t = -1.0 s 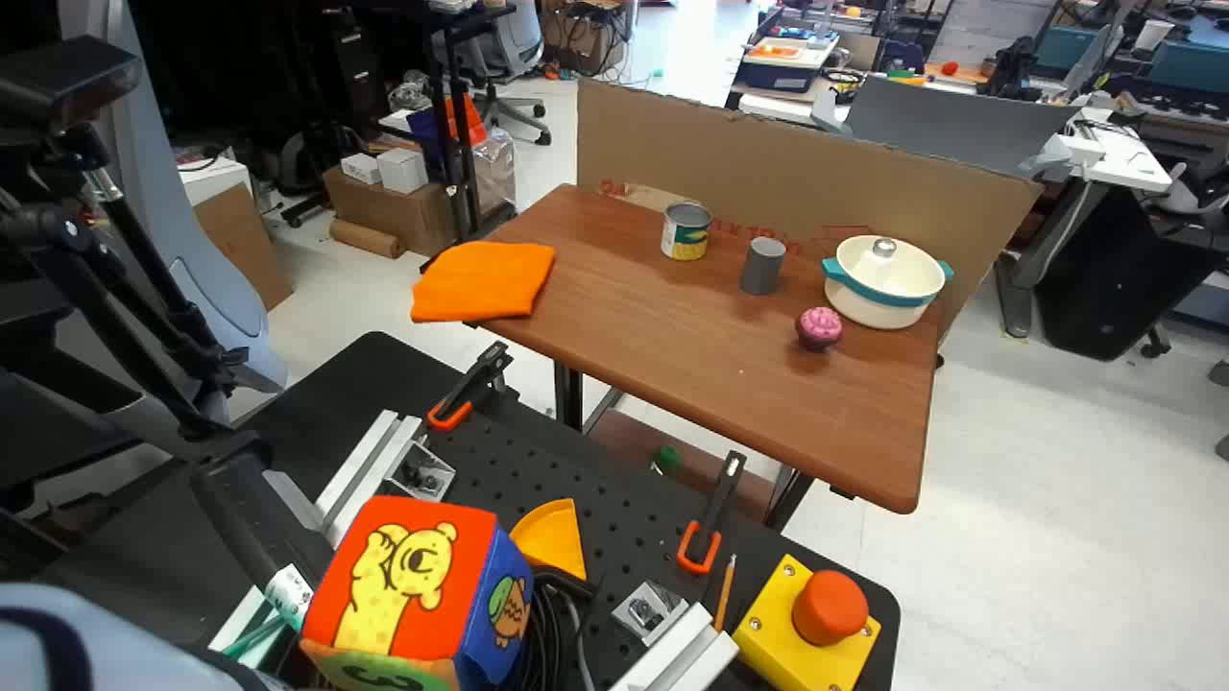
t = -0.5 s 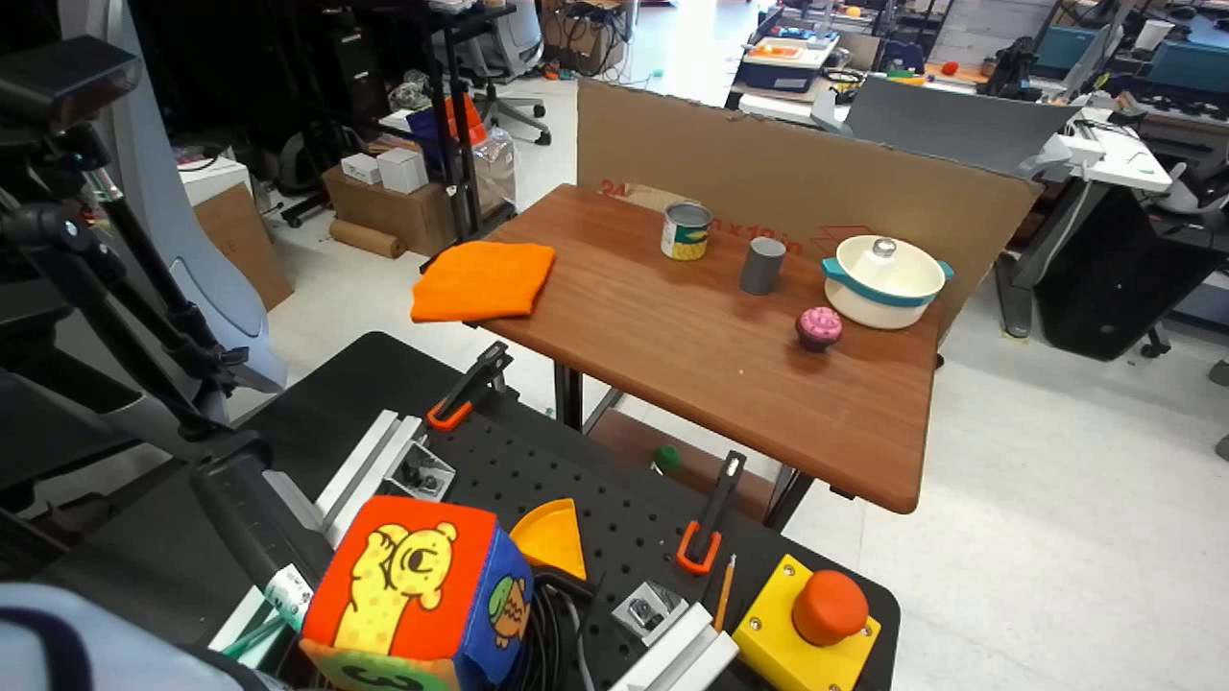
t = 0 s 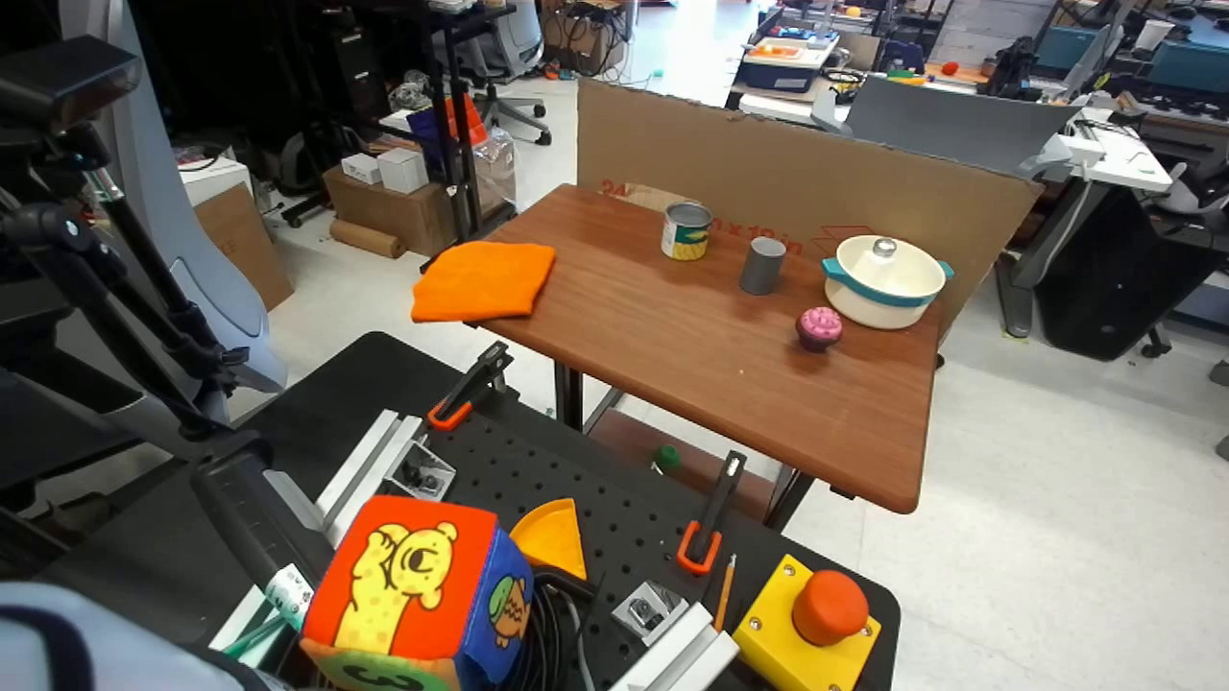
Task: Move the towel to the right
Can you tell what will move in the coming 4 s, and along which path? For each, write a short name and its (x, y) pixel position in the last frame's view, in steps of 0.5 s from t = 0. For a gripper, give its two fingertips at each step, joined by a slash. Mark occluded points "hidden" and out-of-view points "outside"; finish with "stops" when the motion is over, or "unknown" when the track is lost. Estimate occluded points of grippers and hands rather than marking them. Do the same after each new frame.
orange folded towel: (484, 280) (484, 280) (484, 280) (484, 280) (484, 280) (484, 280) (484, 280) (562, 291) (617, 310)
black two-finger gripper: outside outside outside (451, 192)/(547, 194) (438, 230)/(526, 242) (431, 228)/(511, 242) (451, 253)/(522, 273) (546, 276)/(609, 293) (605, 293)/(664, 316)

